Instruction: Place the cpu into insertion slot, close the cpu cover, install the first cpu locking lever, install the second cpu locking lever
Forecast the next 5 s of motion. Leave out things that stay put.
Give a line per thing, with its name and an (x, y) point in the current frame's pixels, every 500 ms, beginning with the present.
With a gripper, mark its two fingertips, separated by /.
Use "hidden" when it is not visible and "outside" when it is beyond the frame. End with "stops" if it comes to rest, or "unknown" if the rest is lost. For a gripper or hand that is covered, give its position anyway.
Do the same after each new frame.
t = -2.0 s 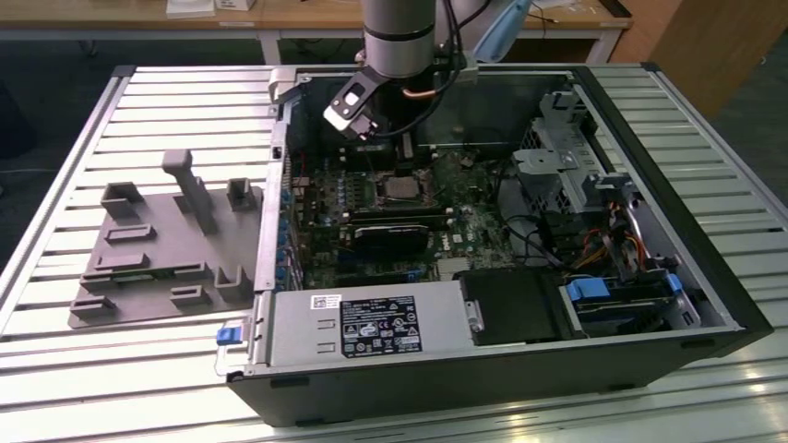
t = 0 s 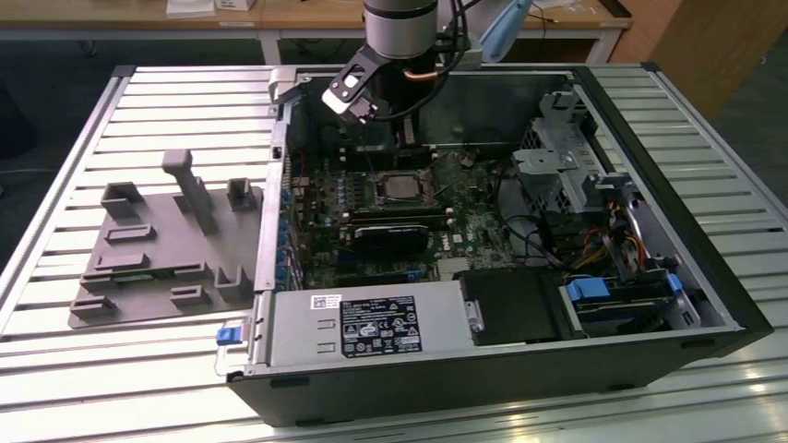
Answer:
gripper: (404, 170)/(404, 170) (404, 170)/(404, 170) (404, 168)/(404, 168) (405, 164)/(405, 164) (405, 164)/(405, 164) (411, 164)/(411, 163) (420, 163)/(420, 163) (430, 163)/(430, 162) (441, 162)/(441, 162) (451, 162)/(451, 161) (462, 161)/(462, 161)

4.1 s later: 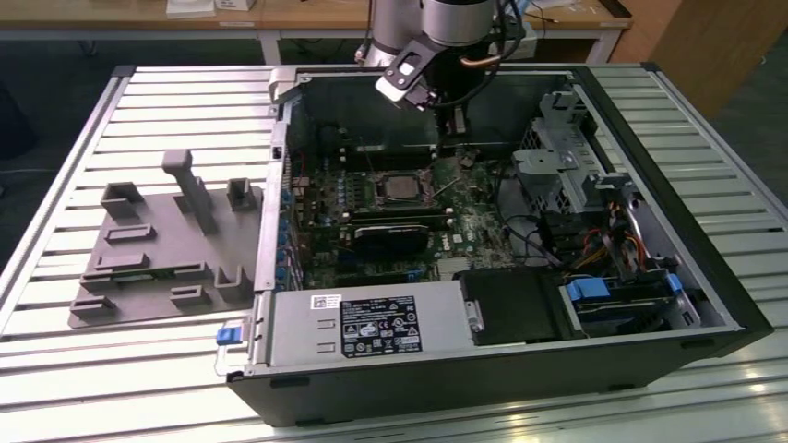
gripper: (443, 162)/(443, 162) (454, 161)/(454, 161) (464, 161)/(464, 161) (471, 161)/(471, 161) (473, 164)/(473, 164) (472, 168)/(472, 168) (471, 170)/(471, 170) (471, 171)/(471, 171) (469, 171)/(469, 171) (461, 172)/(461, 172) (458, 172)/(458, 172)

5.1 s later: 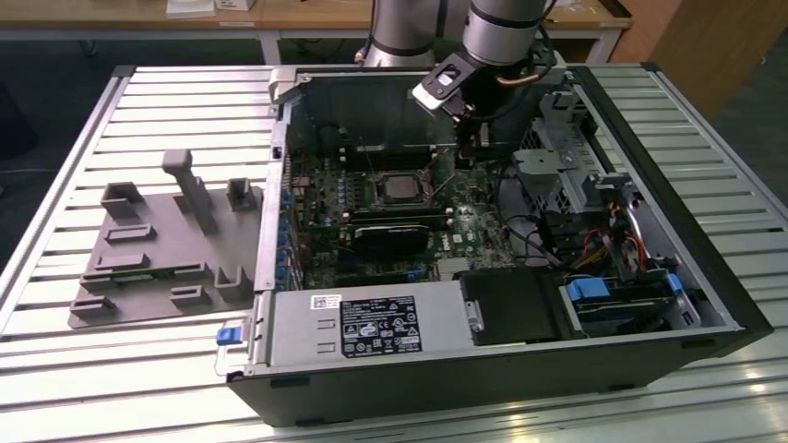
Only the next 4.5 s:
metal CPU socket cover: (442, 183) (437, 179) (431, 176) (423, 175) (408, 180) (401, 188) stops
gripper: (458, 172)/(458, 172) (455, 172)/(455, 172) (447, 173)/(447, 173) (437, 173)/(437, 173) (428, 174)/(428, 174) (425, 174)/(425, 174) (420, 175)/(420, 175) (413, 178)/(413, 178) (408, 180)/(408, 180) (405, 182)/(405, 182)

